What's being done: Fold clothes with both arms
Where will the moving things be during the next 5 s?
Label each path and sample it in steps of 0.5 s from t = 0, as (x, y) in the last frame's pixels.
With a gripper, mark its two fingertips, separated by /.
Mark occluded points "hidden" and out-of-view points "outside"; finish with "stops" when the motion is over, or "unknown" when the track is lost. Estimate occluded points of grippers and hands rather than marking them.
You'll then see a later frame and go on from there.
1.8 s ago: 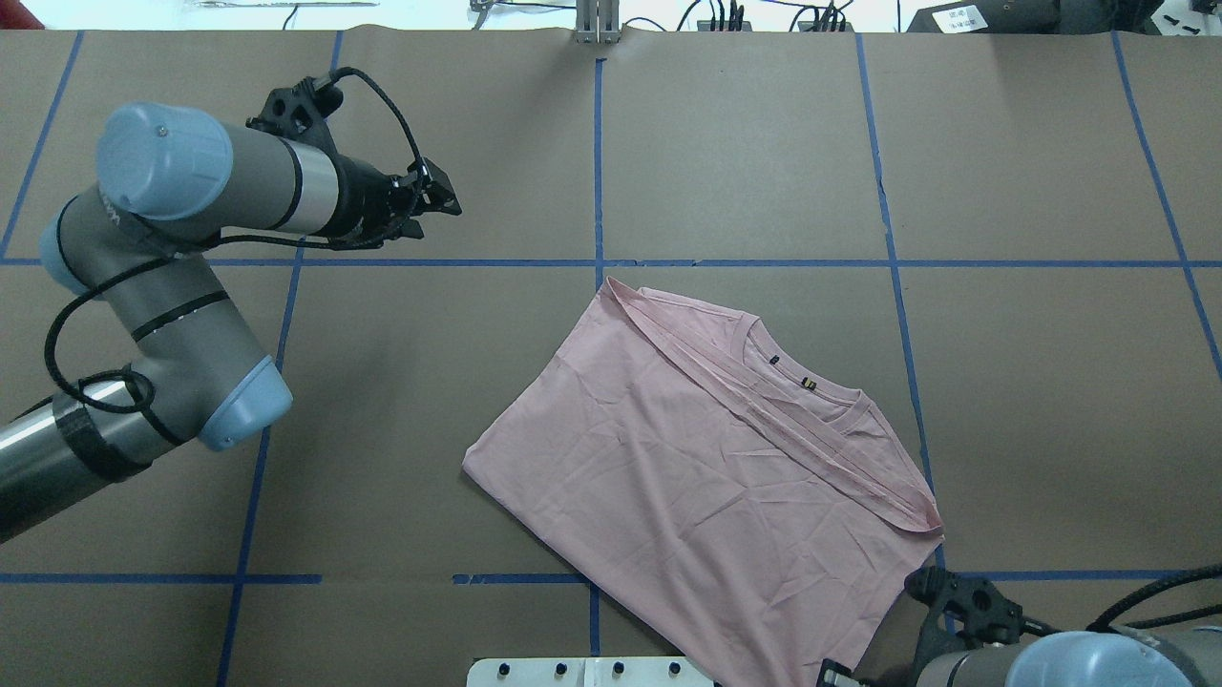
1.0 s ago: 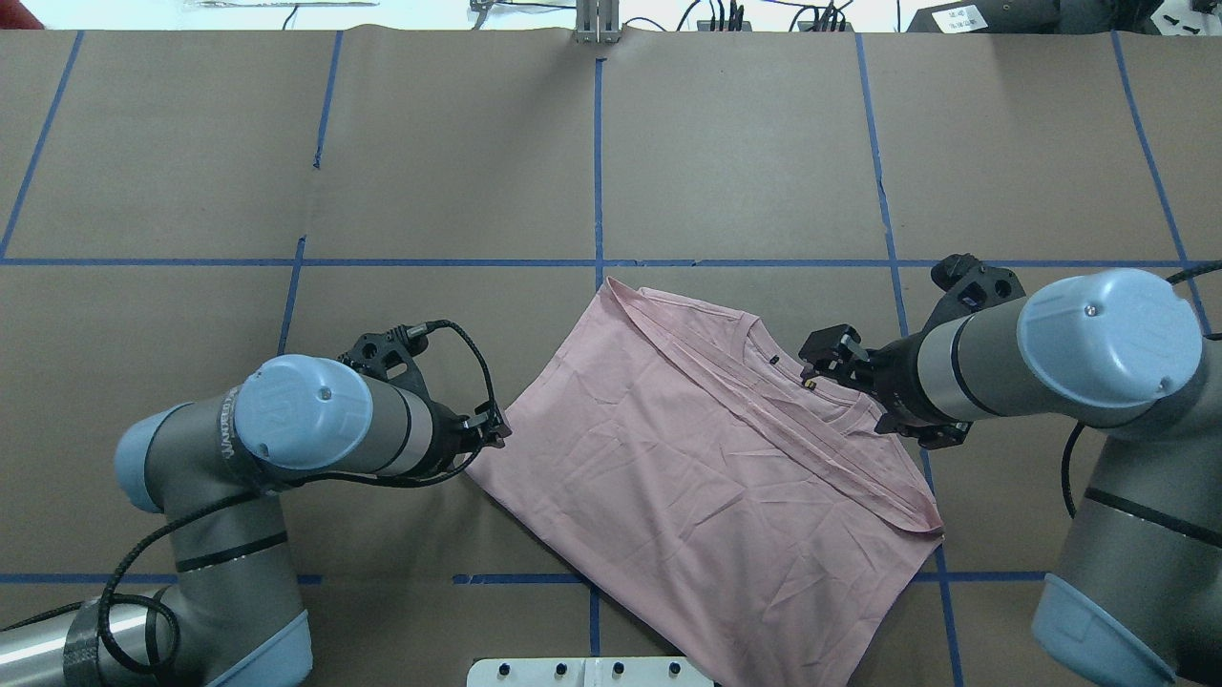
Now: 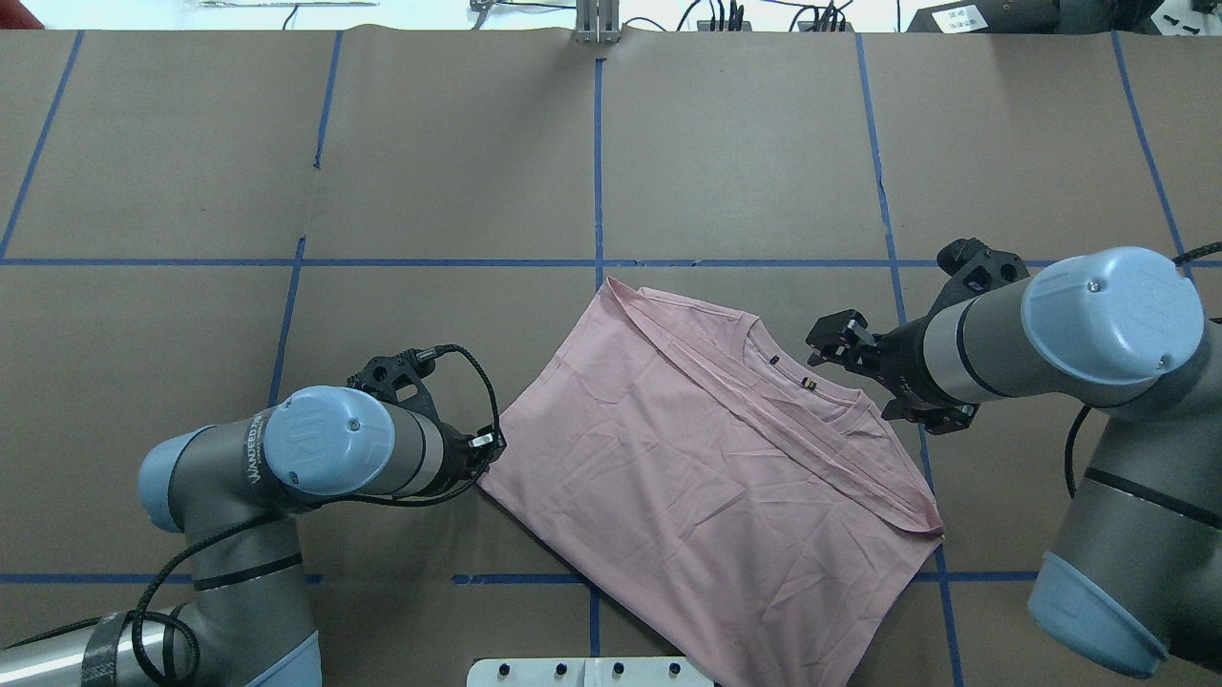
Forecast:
pink T-shirt: (710, 481) (667, 427) (624, 373) (581, 319) stops
robot's left gripper: (467, 472)/(488, 462) (471, 443)/(472, 442) (475, 275)/(476, 274) (463, 141)/(464, 140) (445, 123)/(469, 112) (436, 135)/(462, 122) (436, 136)/(462, 123) (436, 135)/(462, 122) (427, 139)/(453, 126) (424, 157)/(449, 141) (423, 333)/(454, 311)
robot's right gripper: (815, 360)/(882, 409) (814, 361)/(881, 409) (815, 360)/(882, 408) (799, 359)/(866, 408) (697, 377)/(758, 427) (655, 420)/(705, 464) (659, 431)/(701, 468) (663, 443)/(697, 472) (677, 458)/(679, 459) stops

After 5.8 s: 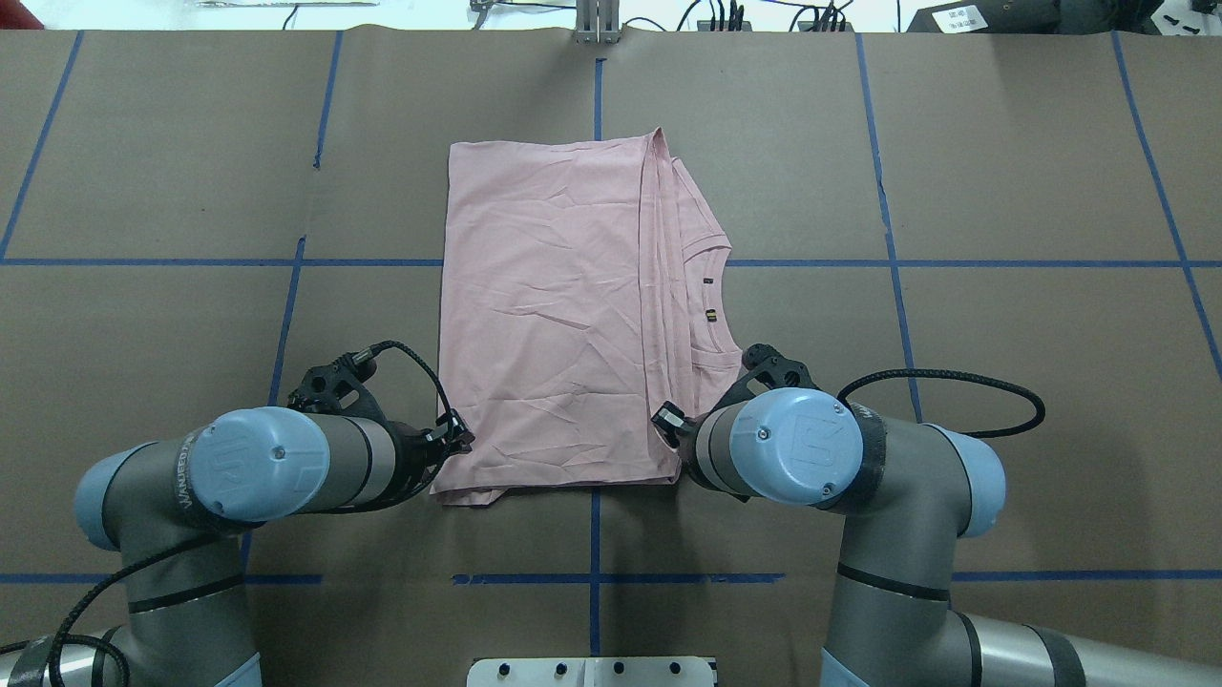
pink T-shirt: (577, 317) (577, 317) (577, 317) (580, 323) (592, 347) (605, 371) (613, 346) (612, 339) (604, 319) (596, 294) (596, 294)
robot's left gripper: (430, 470)/(467, 444) (426, 487)/(463, 461) (428, 497)/(460, 474) (445, 487)/(446, 486) (444, 498)/(445, 498) (449, 491)/(450, 490) (474, 337)/(476, 337) (463, 284)/(464, 284) (469, 234)/(470, 234) (410, 148)/(444, 139) (319, 135)/(356, 129)
robot's right gripper: (683, 453)/(684, 455) (682, 453)/(684, 454) (681, 453)/(683, 454) (682, 453)/(684, 454) (704, 493)/(706, 494) (733, 478)/(735, 480) (721, 317)/(723, 319) (705, 270)/(706, 272) (693, 246)/(694, 247) (716, 158)/(747, 183) (789, 135)/(844, 173)

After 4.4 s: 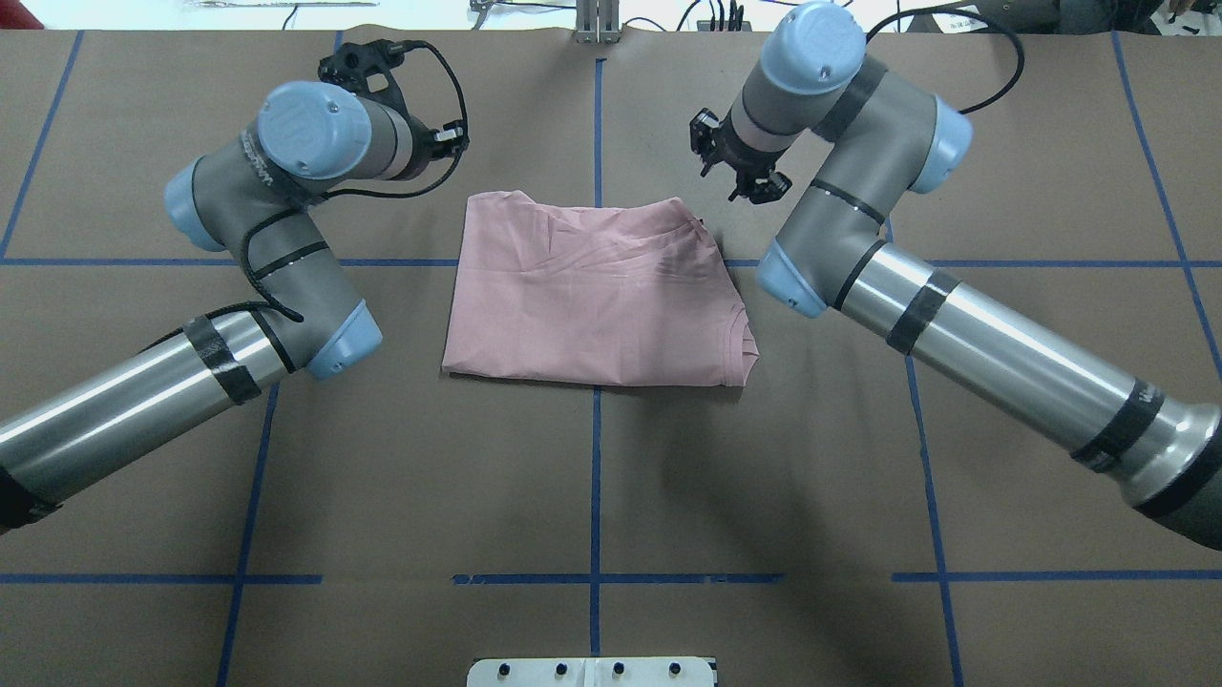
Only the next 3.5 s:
robot's left gripper: (427, 160)/(451, 153) (356, 139)/(392, 131) (131, 111)/(169, 114) outside outside outside outside outside
robot's right gripper: (707, 176)/(730, 197) (754, 133)/(808, 172) (964, 138)/(1026, 168) (1179, 185)/outside outside outside outside outside

